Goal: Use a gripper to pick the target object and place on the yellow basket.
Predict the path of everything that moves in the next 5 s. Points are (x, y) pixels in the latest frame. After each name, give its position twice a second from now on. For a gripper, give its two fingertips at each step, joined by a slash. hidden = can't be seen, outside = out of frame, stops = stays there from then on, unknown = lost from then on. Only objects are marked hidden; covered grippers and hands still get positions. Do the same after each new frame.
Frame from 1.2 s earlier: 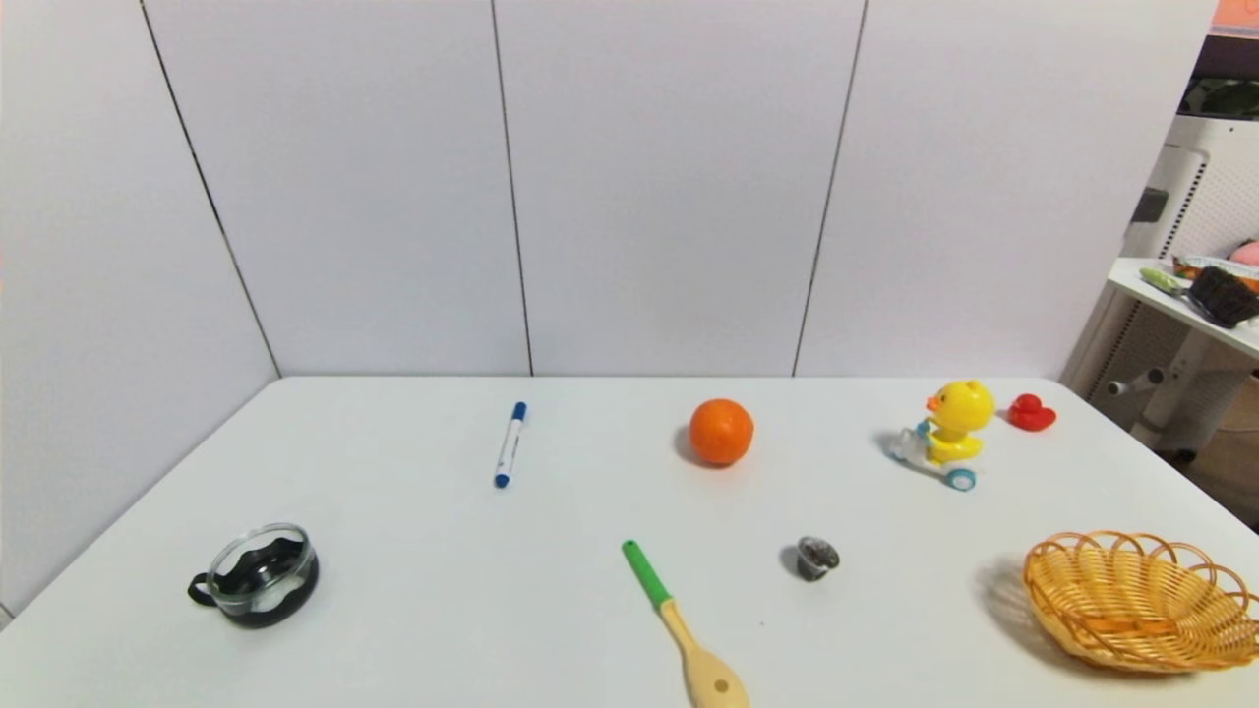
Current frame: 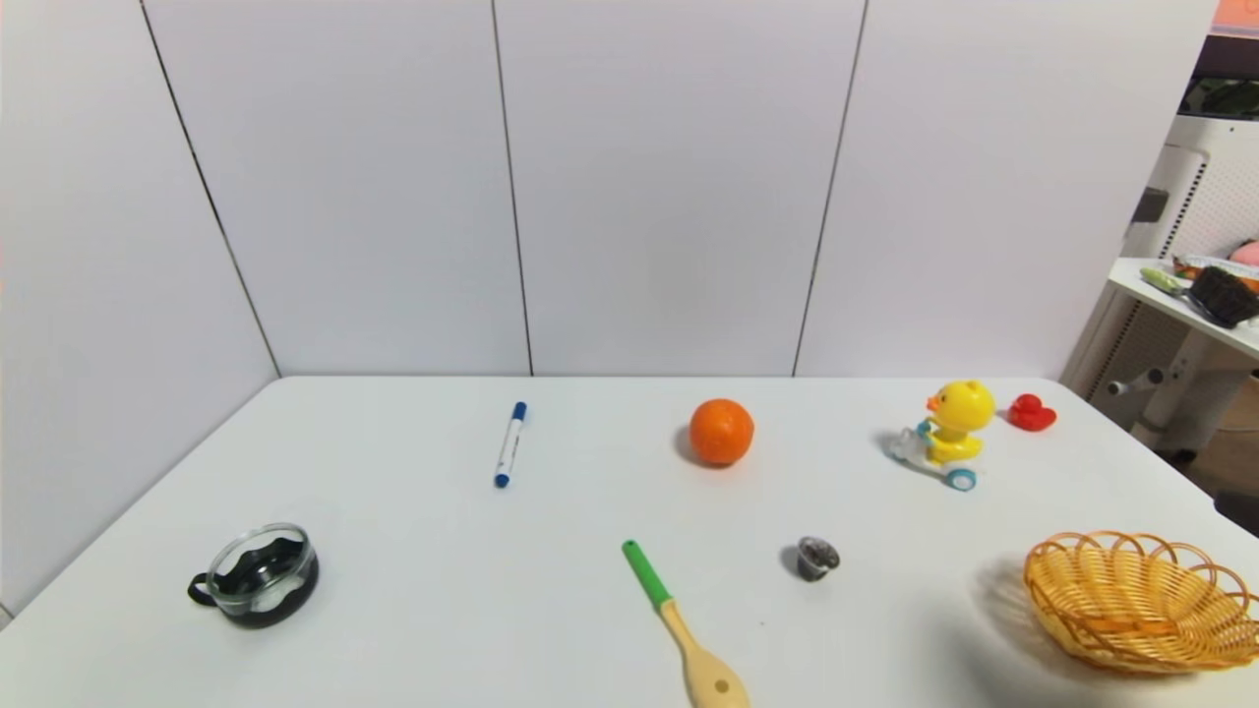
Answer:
yellow toy duck on scooter: (946, 435) (946, 435) (946, 435) (946, 435) (946, 435) (946, 435) (946, 435) (949, 435) (954, 424) (966, 402) (1000, 382)
black robot gripper: (1214, 501)/(1257, 448) (1110, 468)/(1178, 412) (1043, 446)/(1086, 391) (1022, 472)/(1064, 426) (967, 440)/(1012, 412) (936, 432)/(983, 409) (927, 436)/(975, 404) (924, 434)/(970, 404) (924, 427)/(956, 408) (941, 405)/(964, 391) (982, 382)/(1003, 370)

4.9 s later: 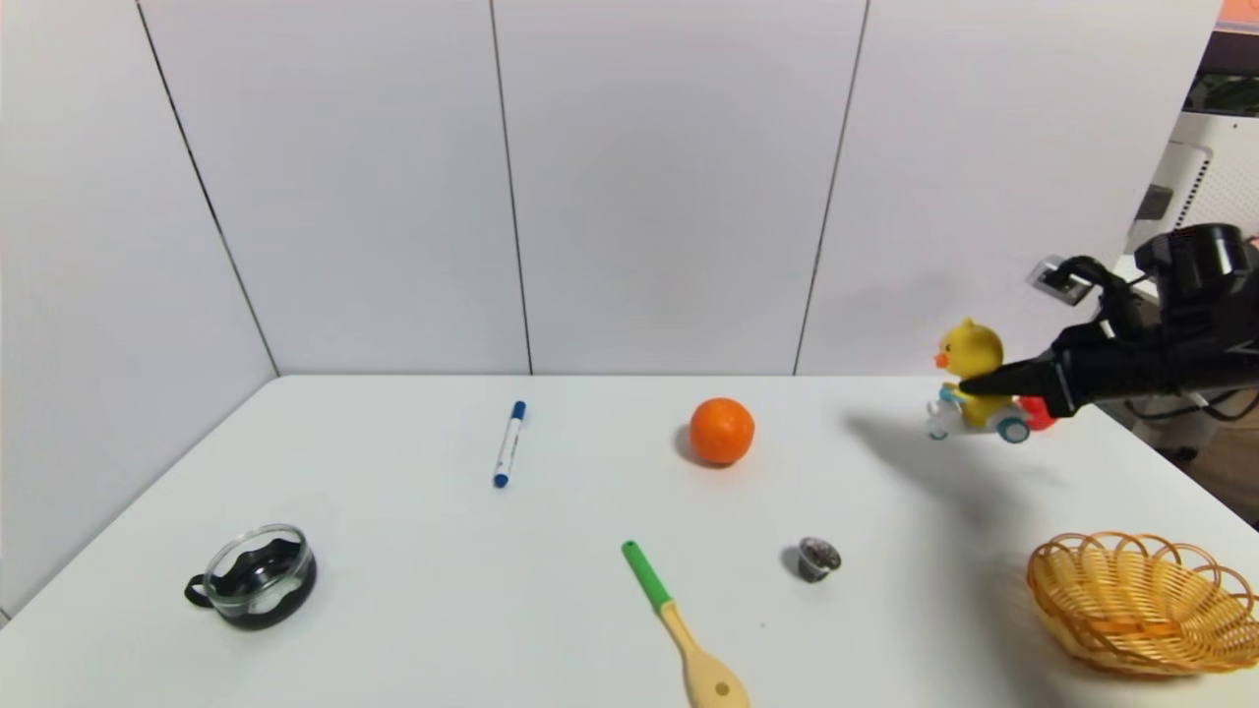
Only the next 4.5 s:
yellow toy duck on scooter: (976, 385) (1067, 399) (1157, 513) (1159, 560) (1112, 561) (1094, 545) stops
yellow wicker basket: (1143, 602) (1143, 602) (1143, 602) (1142, 603) (1132, 594) (1117, 578) stops
black robot gripper: (958, 385)/(978, 374) (1046, 399)/(1069, 386) (1133, 513)/(1155, 500) (1153, 561)/(1173, 540) (1145, 564)/(1168, 527) (1141, 557)/(1176, 507) outside outside outside outside

